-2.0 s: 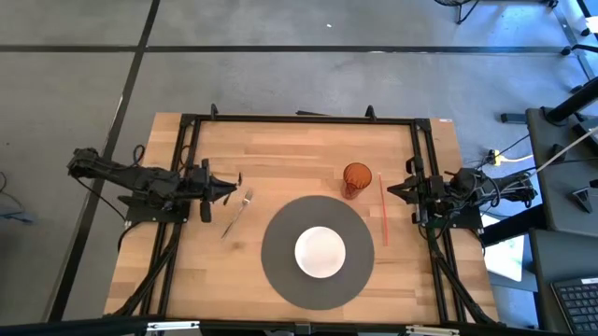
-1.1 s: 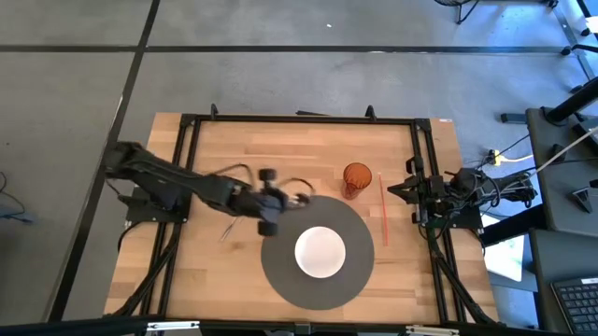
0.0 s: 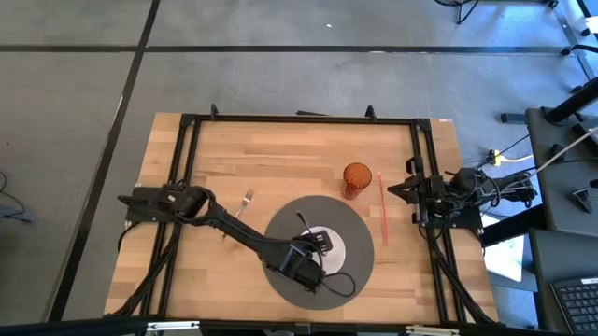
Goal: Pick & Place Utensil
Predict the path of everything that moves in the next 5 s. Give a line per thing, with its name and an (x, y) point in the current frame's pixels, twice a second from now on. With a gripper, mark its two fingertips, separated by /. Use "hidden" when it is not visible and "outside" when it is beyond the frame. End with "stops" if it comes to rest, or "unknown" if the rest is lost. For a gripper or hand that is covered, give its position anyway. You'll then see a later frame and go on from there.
metal spoon: (312, 236) (312, 241) (312, 238) (311, 238) (310, 237) (313, 239) (317, 242) stops
robot's left gripper: (314, 235)/(314, 235) (312, 242)/(312, 242) (314, 239)/(312, 240) (313, 242)/(311, 242) (312, 240)/(311, 241) (311, 239)/(309, 239) (311, 230)/(307, 231) (275, 215)/(275, 215) (248, 177)/(248, 177) (234, 185)/(234, 185) (233, 179)/(233, 179)

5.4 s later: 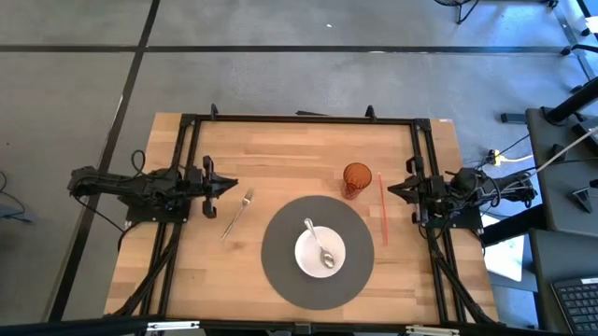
metal fork: (239, 212) (239, 212) (239, 212) (239, 212) (239, 212) (239, 212) (239, 212) (239, 212) hidden hidden (237, 199)
robot's left gripper: (238, 182)/(238, 182) (238, 183)/(238, 183) (239, 185)/(239, 185) (239, 186)/(239, 186) (238, 182)/(238, 182) (246, 187)/(246, 187) (246, 200)/(246, 200) (240, 206)/(245, 212) (237, 207)/(243, 214) (240, 211)/(241, 212) (246, 202)/(246, 202)

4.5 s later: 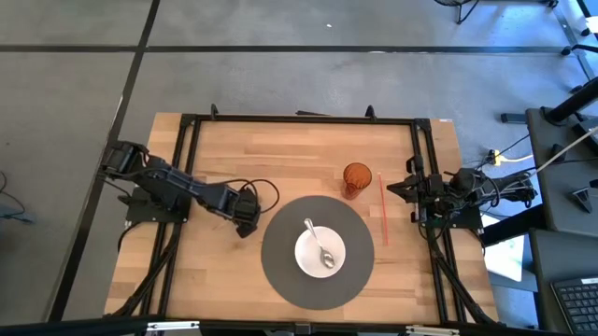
metal fork: hidden (237, 199) (236, 196) (235, 191) (242, 197) (252, 205) (296, 227) (305, 241) (307, 246) (310, 248) (313, 250)
robot's left gripper: (240, 211)/(241, 212) (246, 202)/(246, 202) (239, 193)/(239, 193) (236, 192)/(236, 192) (237, 190)/(237, 190) (268, 202)/(268, 202) (303, 225)/(303, 226) (307, 248)/(307, 249) (314, 247)/(314, 247) (315, 252)/(315, 252) (315, 251)/(315, 254)

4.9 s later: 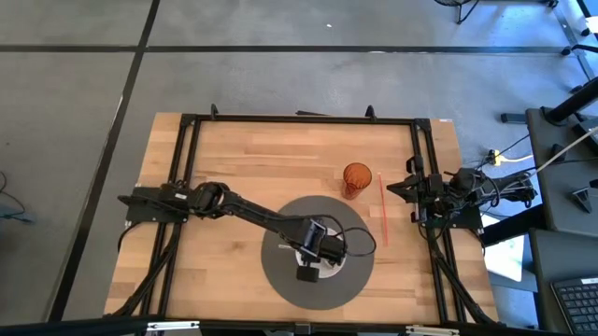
robot's left gripper: (315, 252)/(315, 254) (310, 249)/(310, 254) (279, 207)/(279, 207) (249, 211)/(248, 211) (244, 189)/(244, 189) (238, 192)/(238, 192) (237, 206)/(237, 206) (241, 193)/(241, 193) (240, 183)/(240, 184) stops

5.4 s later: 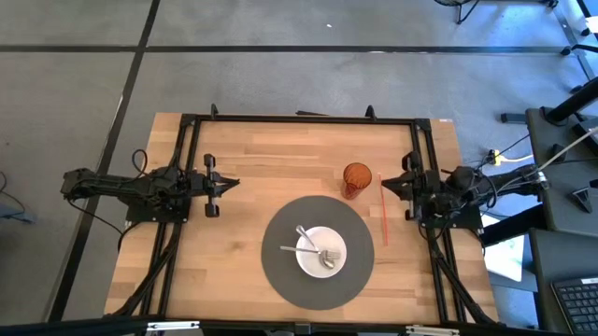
translucent orange cup: (356, 180) (356, 180) (356, 180) (356, 180) (356, 180) (357, 175) (356, 185) (355, 198) (354, 210) stops
robot's right gripper: (381, 185)/(381, 183) (361, 172)/(363, 163) (361, 178)/(363, 166) (362, 193)/(361, 181) (361, 193)/(360, 181) (360, 185)/(360, 184) (360, 204)/(360, 204) (359, 221)/(358, 220) (356, 216)/(356, 214) (358, 216)/(357, 214) (355, 225)/(353, 217)

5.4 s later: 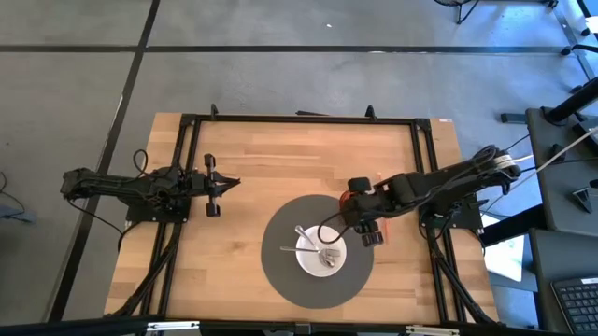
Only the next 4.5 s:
robot's right gripper: (352, 224)/(349, 210) (369, 202)/(372, 188) (394, 203)/(403, 194) (381, 205)/(389, 197) (378, 206)/(387, 199) (368, 208)/(375, 200) (388, 213)/(395, 204) (392, 193)/(401, 185) (388, 181)/(398, 174) (379, 183)/(388, 177)

